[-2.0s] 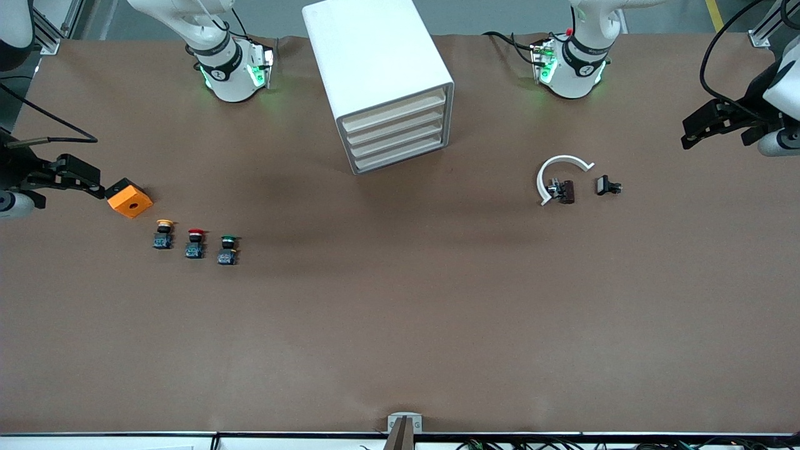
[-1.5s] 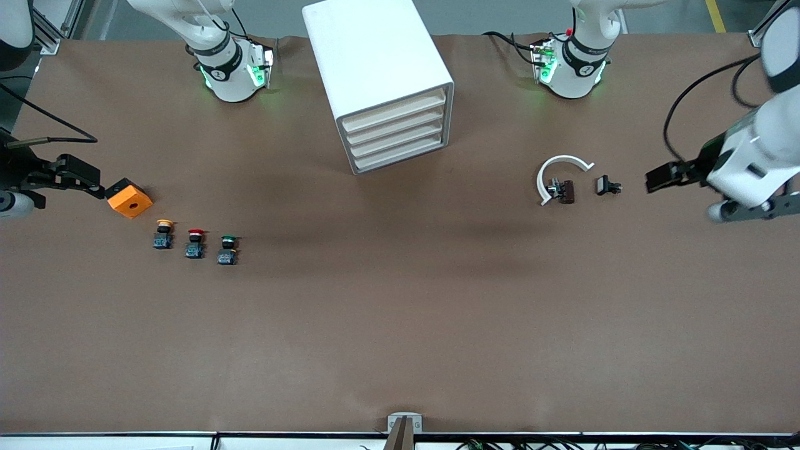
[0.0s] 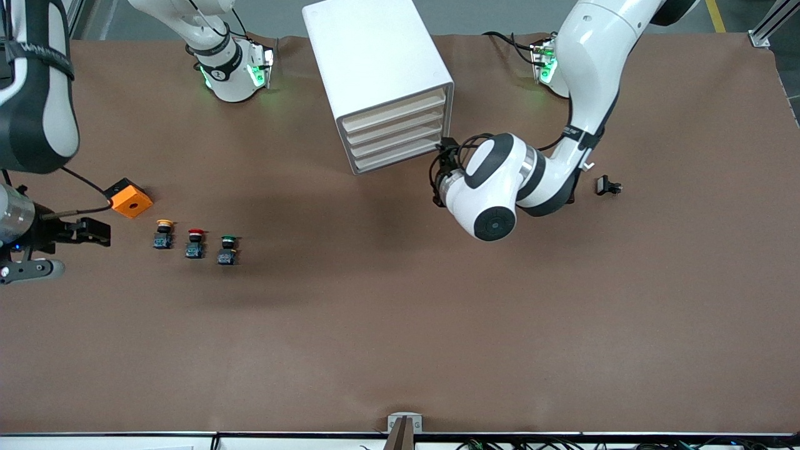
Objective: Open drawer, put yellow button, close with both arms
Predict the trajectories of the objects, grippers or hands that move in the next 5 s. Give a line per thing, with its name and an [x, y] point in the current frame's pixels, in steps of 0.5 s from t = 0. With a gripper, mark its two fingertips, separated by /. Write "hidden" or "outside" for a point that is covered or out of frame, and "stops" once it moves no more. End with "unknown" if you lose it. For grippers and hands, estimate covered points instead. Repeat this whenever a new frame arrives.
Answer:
yellow push button: [162, 234] [162, 234] [162, 234] [162, 234] [162, 234] [162, 234] [162, 234] [162, 234] [162, 234] [158, 231] [145, 222]
white drawer: [381, 70] [381, 70] [381, 70] [381, 71] [383, 75] [400, 113] [407, 137] stops
robot's left gripper: [433, 181]/[437, 146] [417, 146]/[416, 118] [403, 128]/[402, 107] [397, 119]/[396, 109] [398, 120]/[397, 116] [420, 161]/[420, 157] [427, 184]/[427, 175] [445, 219]/[448, 184] [480, 242]/[486, 205] [507, 249]/[517, 210] [525, 250]/[541, 210]
robot's right gripper: [55, 251]/[106, 244] [80, 267]/[125, 260] [106, 262]/[144, 255] [122, 252]/[157, 245] [134, 247]/[168, 240] [143, 245]/[175, 239] [143, 245]/[176, 239] [140, 243]/[172, 239] [146, 243]/[170, 240] [157, 242]/[171, 240] [136, 236]/[152, 232]

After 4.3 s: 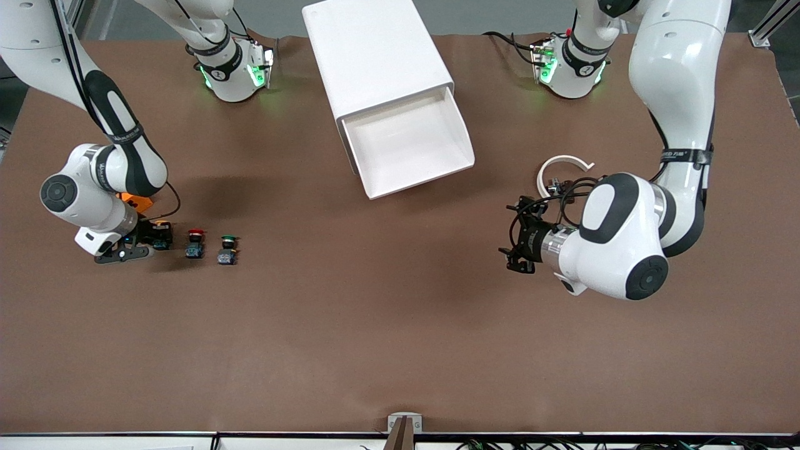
yellow push button: [162, 234] [150, 225] [160, 204] [231, 156] [336, 128] [401, 128] [410, 147] [409, 156] [407, 157] [403, 151] [393, 122]
white drawer: [406, 139] [406, 139] [406, 139] [406, 139] [406, 139] [406, 139] [406, 139] [406, 139] [406, 139] [402, 131] [388, 92]
robot's left gripper: [502, 248]/[509, 209] [519, 250]/[533, 211] [532, 250]/[552, 212] [533, 246]/[555, 209] [540, 233]/[569, 202] [544, 234]/[579, 213] [531, 235]/[565, 221] [496, 237]/[531, 228] [462, 222]/[497, 213] [424, 193]/[459, 186] [389, 155]/[423, 145]
robot's right gripper: [154, 243]/[168, 241] [145, 241]/[160, 238] [148, 211]/[165, 209] [219, 165]/[238, 169] [325, 130]/[339, 141] [400, 126]/[408, 140] [399, 142]/[405, 158] [399, 151]/[404, 166] [392, 145]/[404, 181] [323, 138]/[347, 173] [186, 153]/[225, 170]

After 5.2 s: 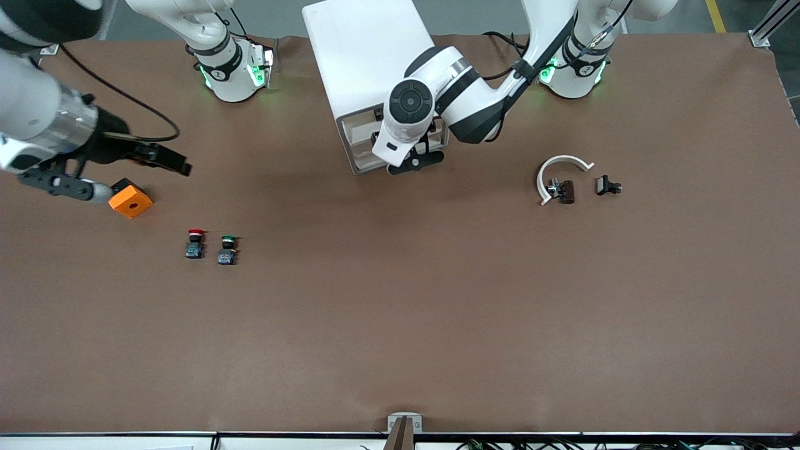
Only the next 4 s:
robot's left gripper: [385, 144]/[418, 134] [384, 139]/[417, 129] [435, 205]/[467, 187] [507, 257]/[539, 235] [574, 272]/[605, 248] [650, 212]/[695, 196] [686, 162]/[741, 158] [677, 140]/[731, 136] [674, 141]/[729, 137]
robot's right gripper: [149, 161]/[190, 171] [88, 177]/[133, 179] [72, 178]/[119, 180] [61, 178]/[111, 180] [52, 178]/[103, 179] stops

